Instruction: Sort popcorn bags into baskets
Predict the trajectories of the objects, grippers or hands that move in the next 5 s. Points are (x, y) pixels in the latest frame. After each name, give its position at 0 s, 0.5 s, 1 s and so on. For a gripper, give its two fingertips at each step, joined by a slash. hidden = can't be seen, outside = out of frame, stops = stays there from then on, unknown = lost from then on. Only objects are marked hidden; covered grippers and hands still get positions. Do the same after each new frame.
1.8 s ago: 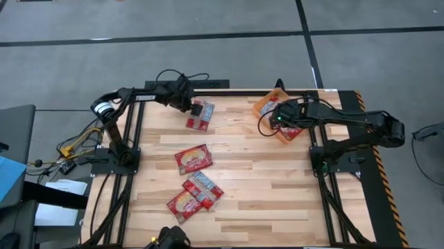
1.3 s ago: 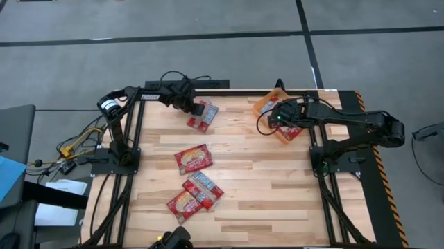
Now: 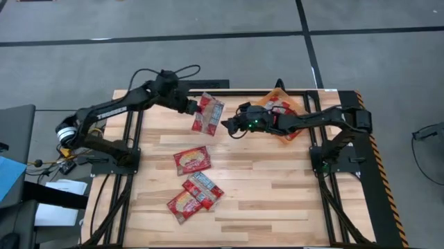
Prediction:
red popcorn bag: (208, 114) (209, 114) (209, 115) (234, 101) (268, 100) (271, 104) (268, 105) (264, 107) (261, 110) (259, 114) (258, 117)
robot's left gripper: (202, 109)/(202, 109) (202, 109)/(202, 109) (202, 109)/(203, 109) (201, 111)/(205, 112) (200, 111)/(205, 113) (199, 111)/(205, 113) (201, 111)/(206, 113) (224, 108)/(225, 105) (238, 119)/(239, 114) (243, 121)/(244, 116) (245, 122)/(245, 119)
robot's right gripper: (221, 123)/(228, 120) (210, 121)/(215, 118) (208, 121)/(208, 121) (233, 108)/(234, 107) (272, 101)/(272, 101) (280, 104)/(280, 102) (274, 102)/(274, 101) (272, 103)/(272, 101) (268, 108)/(268, 107) (264, 113)/(264, 112) (262, 116)/(262, 114)

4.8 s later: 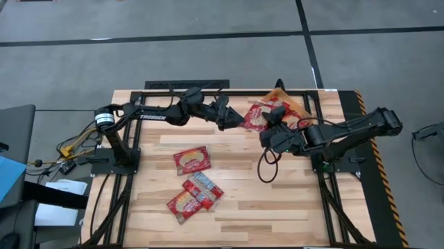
red popcorn bag: (258, 117) (257, 117) (257, 118) (256, 117) (256, 112) (258, 112) (263, 112) (270, 109) (277, 105) stops
robot's left gripper: (245, 124)/(245, 120) (246, 124)/(246, 122) (246, 123)/(246, 123) (245, 119)/(245, 119) (245, 119)/(245, 119) (245, 119)/(245, 119) (247, 122)/(247, 122) (246, 125)/(246, 125) (238, 115)/(237, 113) stops
robot's right gripper: (263, 114)/(263, 113) (262, 116)/(262, 114) (261, 118)/(261, 115) (266, 130)/(272, 120) (258, 134)/(265, 131) (271, 122)/(275, 123) (265, 117)/(269, 118) (263, 118)/(263, 118) (279, 104)/(280, 104) (289, 101)/(290, 102) (280, 102)/(282, 102)

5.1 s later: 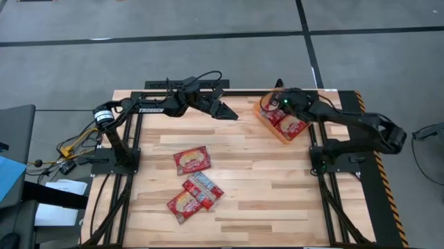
red popcorn bag: (192, 160) (192, 160) (192, 160) (192, 160) (192, 160) (192, 159) (194, 159) (214, 143) (226, 129) (228, 127) (221, 127)
robot's left gripper: (238, 118)/(238, 115) (238, 119)/(237, 117) (233, 127)/(235, 126) (208, 142)/(212, 147) (193, 143)/(196, 152) (185, 152)/(188, 160) (187, 155)/(187, 155) (209, 137)/(209, 137) (219, 123)/(219, 123) (222, 119)/(222, 119) (224, 113)/(224, 113)
robot's right gripper: (279, 102)/(280, 102) (277, 101)/(283, 104) (276, 104)/(285, 106) (270, 113)/(278, 113) (268, 117)/(275, 116) (267, 117)/(275, 116) (266, 117)/(272, 117) (253, 126)/(259, 126) (237, 133)/(243, 132) (231, 131)/(237, 131) (235, 133)/(241, 133)

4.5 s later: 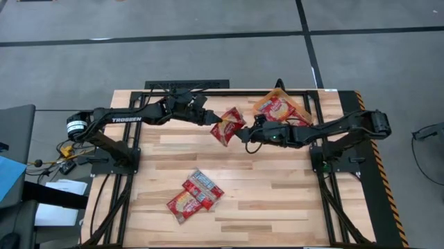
red popcorn bag: (228, 127) (221, 127) (219, 136) (219, 136) (220, 136) (223, 138) (227, 140) (231, 138) (233, 139) (239, 137) (260, 125)
robot's left gripper: (222, 119)/(222, 119) (224, 113)/(224, 113) (218, 126)/(218, 127) (207, 124)/(213, 131) (207, 134)/(213, 140) (211, 141)/(211, 142) (219, 138)/(219, 138) (221, 137)/(221, 137) (224, 139)/(224, 139) (226, 133)/(226, 133) (225, 114)/(227, 113)
robot's right gripper: (231, 131)/(237, 131) (235, 133)/(241, 133) (236, 140)/(242, 132) (236, 140)/(242, 132) (237, 140)/(243, 133) (237, 140)/(244, 133) (238, 154)/(239, 141) (240, 150)/(241, 138) (241, 144)/(242, 134) (242, 144)/(242, 143) (245, 144)/(245, 144)

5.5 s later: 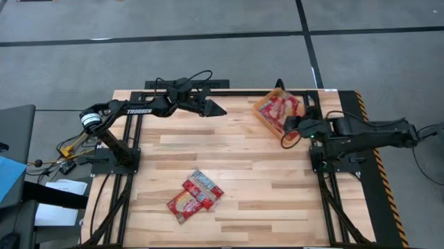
red popcorn bag: (283, 113) (289, 118) (292, 124) stops
robot's left gripper: (225, 113)/(227, 111) (225, 113)/(227, 111) (225, 113)/(226, 112) (223, 111)/(224, 110) (220, 118)/(222, 118) (218, 121)/(221, 121) (218, 123)/(220, 123) (206, 146)/(205, 149) (182, 171)/(178, 180) (186, 177)/(181, 186) (191, 176)/(187, 185)
robot's right gripper: (286, 117)/(287, 117) (294, 123)/(295, 124) (293, 124)/(299, 126) (294, 124)/(302, 125) (297, 130)/(302, 130) (299, 130)/(303, 130) (296, 130)/(300, 129) (292, 125)/(296, 124) (290, 126)/(293, 125) (286, 125)/(289, 124) (286, 125)/(289, 124)

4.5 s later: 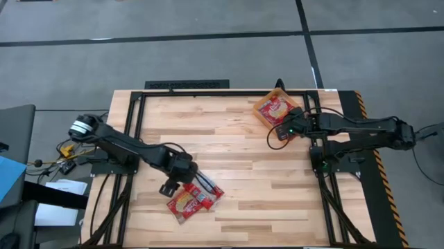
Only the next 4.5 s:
red popcorn bag: (203, 190) (205, 189) (206, 187) (208, 184) (207, 175) (207, 171) (207, 171) (207, 171) (210, 171) (214, 173)
robot's left gripper: (186, 177)/(181, 185) (190, 176)/(186, 185) (195, 179)/(190, 188) (198, 179)/(194, 187) (196, 180)/(196, 180) (200, 178)/(200, 178) (205, 161)/(205, 162) (202, 155)/(201, 166) (197, 161)/(196, 170) (198, 171)/(198, 171)
robot's right gripper: (286, 125)/(289, 124) (286, 125)/(289, 124) (286, 125)/(289, 124) (286, 125)/(289, 124) (284, 127)/(287, 126) (263, 138)/(265, 135) (261, 145)/(264, 139) stops

